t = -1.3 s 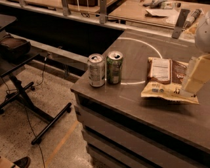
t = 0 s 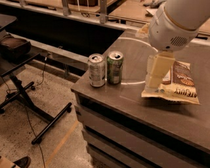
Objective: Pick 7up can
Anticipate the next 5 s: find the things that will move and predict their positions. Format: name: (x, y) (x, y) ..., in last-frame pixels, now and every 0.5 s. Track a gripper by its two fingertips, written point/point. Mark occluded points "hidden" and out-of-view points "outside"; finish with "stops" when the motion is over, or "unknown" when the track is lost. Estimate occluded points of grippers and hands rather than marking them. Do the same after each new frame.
robot gripper: (150, 91)/(137, 35) (123, 87)/(108, 37) (96, 83)/(78, 39) (94, 84)/(79, 42) (92, 84)/(80, 45) (94, 85)/(83, 47) (99, 87)/(88, 49) (101, 88)/(91, 52) (99, 84)/(92, 60) (97, 81)/(93, 67) (97, 81)/(93, 67)

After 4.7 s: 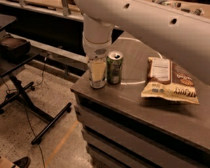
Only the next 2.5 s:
silver 7up can: (97, 72) (97, 72) (97, 72) (99, 66) (101, 61) (103, 57)
green soda can: (115, 67) (115, 67) (115, 67) (116, 67) (118, 67) (120, 67)
robot gripper: (97, 81)/(93, 67) (97, 81)/(93, 67) (97, 81)/(93, 67) (100, 75)/(95, 61) (103, 70)/(97, 55) (105, 66)/(98, 51)

